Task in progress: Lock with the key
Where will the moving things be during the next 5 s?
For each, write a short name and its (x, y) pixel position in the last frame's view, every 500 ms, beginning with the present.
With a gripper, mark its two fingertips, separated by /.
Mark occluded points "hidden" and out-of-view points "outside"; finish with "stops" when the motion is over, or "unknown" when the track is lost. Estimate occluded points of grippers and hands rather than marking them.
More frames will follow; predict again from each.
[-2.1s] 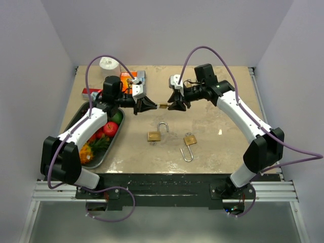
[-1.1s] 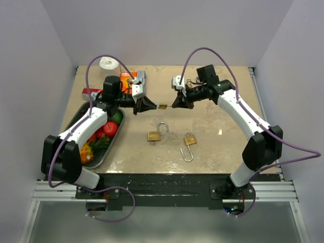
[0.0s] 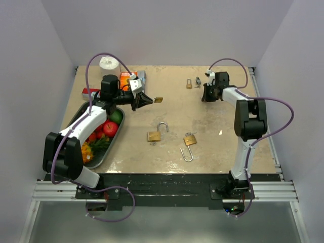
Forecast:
small brass padlock: (157, 100) (158, 100) (161, 100) (164, 98) hidden hidden hidden hidden (190, 101) (191, 99) (191, 99)
robot's left gripper: (152, 101)/(152, 101) (152, 100)/(152, 101) (157, 101)/(157, 101) (160, 100)/(160, 100) (161, 101)/(161, 101) (161, 101)/(161, 102) (138, 86)/(149, 90) (122, 71)/(138, 77) (125, 76)/(139, 81) (125, 77)/(139, 82) (131, 85)/(143, 91)
robot's right gripper: (203, 100)/(203, 100) (199, 98)/(206, 97) (189, 85)/(200, 79) (169, 103)/(174, 86) (163, 107)/(164, 93) (164, 102)/(165, 95) (171, 93)/(175, 88) (183, 102)/(189, 101) (187, 100)/(193, 99) (188, 98)/(195, 98) (184, 95)/(199, 94)

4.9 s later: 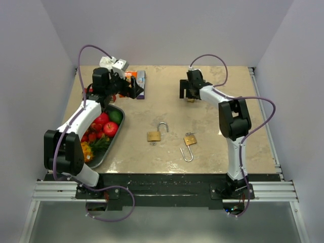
long-shackle brass padlock: (189, 146) (189, 146) (189, 146) (189, 146) (189, 146) (187, 145) (184, 135) (183, 112) (183, 95) (183, 95) (183, 98)
silver keys of long-shackle padlock: (189, 134) (189, 134) hidden hidden hidden hidden hidden hidden hidden hidden (191, 94)
robot's left gripper: (129, 83)/(143, 89) (133, 92)/(144, 102) (131, 94)/(142, 104) (126, 94)/(139, 103) (125, 94)/(138, 103) (124, 95)/(138, 103) (131, 98)/(142, 107) (157, 104)/(166, 116) (171, 105)/(180, 116) (170, 102)/(173, 106) (171, 102)/(171, 102)
robot's right gripper: (183, 96)/(198, 95) (189, 105)/(203, 95) (189, 136)/(199, 126) (186, 138)/(201, 132) (184, 140)/(199, 136) (186, 140)/(193, 138) (179, 128)/(189, 126) (185, 99)/(194, 101) (183, 88)/(192, 92) (181, 89)/(190, 95) (178, 85)/(192, 95)

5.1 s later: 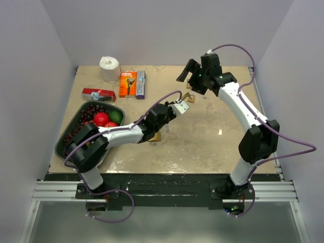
long-shackle brass padlock: (183, 99) (177, 97) (178, 102) (180, 110) (180, 109) (180, 108) (181, 108) (181, 107) (179, 102) (179, 103) (171, 110)
silver keys of long-shackle padlock: (191, 94) (187, 94) (190, 101) (192, 111) hidden hidden hidden hidden hidden hidden (183, 114)
robot's left gripper: (171, 105)/(172, 106) (166, 102)/(167, 103) (167, 108)/(167, 109) (168, 112)/(168, 112) (170, 111)/(170, 111) (170, 110)/(170, 111) (173, 111)/(173, 112) (175, 109)/(175, 110) (174, 103)/(174, 104) (174, 101)/(174, 102) (164, 107)/(163, 108)
robot's right gripper: (179, 79)/(193, 88) (203, 59)/(212, 61) (200, 105)/(204, 90) (191, 120)/(190, 106) (185, 114)/(184, 110) (183, 112)/(183, 109) (183, 114)/(183, 111) (182, 114)/(182, 111) (178, 107)/(178, 105) (177, 107)/(177, 104) (185, 114)/(184, 102)

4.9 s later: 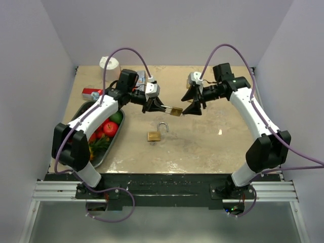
long-shackle brass padlock: (172, 110) (170, 109) (170, 108) (166, 108) (165, 108) (165, 108) (171, 111) (175, 111) (175, 114) (175, 113) (181, 112)
silver keys of long-shackle padlock: (184, 114) (182, 113) (186, 110) (199, 111) (208, 115) (208, 119) (208, 120) (208, 120) hidden hidden hidden
robot's left gripper: (166, 109)/(166, 109) (163, 107)/(163, 108) (163, 106)/(163, 107) (160, 106)/(160, 107) (157, 107)/(157, 107) (157, 106)/(157, 107) (165, 111)/(165, 111) (170, 110)/(170, 110) (171, 114)/(171, 114) (171, 112)/(172, 112) (155, 93)/(164, 100)
robot's right gripper: (182, 113)/(181, 101) (185, 113)/(184, 105) (182, 109)/(182, 108) (194, 108)/(194, 108) (210, 116)/(210, 115) (209, 117)/(209, 117) (203, 106)/(212, 101) (180, 116)/(186, 98) (177, 120)/(179, 102) (177, 116)/(179, 107) (182, 121)/(187, 112)

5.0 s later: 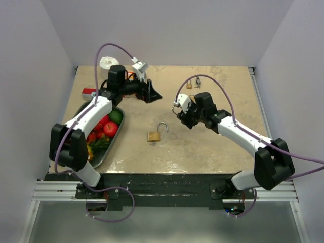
long-shackle brass padlock: (181, 112) (190, 112) (194, 117) stops
wide brass padlock with key: (156, 134) (156, 134) (156, 134) (156, 134) (156, 134) (156, 134) (156, 134) (157, 134) (159, 127) (163, 110) (165, 109)
robot's left gripper: (153, 90)/(162, 97) (140, 78)/(153, 86) (140, 82)/(153, 90) (141, 87)/(153, 96) (144, 97)/(152, 110) (148, 119)/(148, 133) (152, 127)/(150, 141) (153, 132)/(152, 140) (153, 129)/(155, 137) (159, 109)/(163, 116) (162, 109)/(167, 116)
robot's right gripper: (183, 121)/(188, 112) (191, 122)/(200, 120) (189, 119)/(199, 119) (189, 119)/(200, 119) (187, 109)/(203, 109) (184, 96)/(200, 90) (186, 103)/(201, 99) (187, 107)/(200, 104) (181, 112)/(193, 110) (169, 113)/(176, 114) (163, 112)/(166, 113)

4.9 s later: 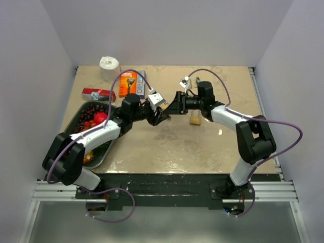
wide brass padlock with key: (165, 109) (165, 109) (171, 110) (172, 120) (170, 121) (170, 117) (170, 115) (169, 114) (169, 112) (168, 112) (166, 114)
robot's left gripper: (162, 109)/(167, 116) (162, 107)/(168, 115) (147, 98)/(153, 111) (157, 107)/(158, 119) (162, 117)/(161, 120) (163, 115)/(163, 117) (163, 115)/(163, 116) (163, 114)/(163, 116) (165, 112)/(165, 114) stops
robot's right gripper: (163, 112)/(167, 113) (163, 112)/(164, 113) (171, 115)/(172, 114) (173, 126)/(173, 125) (171, 126)/(171, 124) (173, 121)/(173, 119) (172, 119)/(172, 116) (170, 118)/(171, 115) (169, 117)/(169, 114) (168, 116)/(168, 113) (165, 118)/(166, 115)

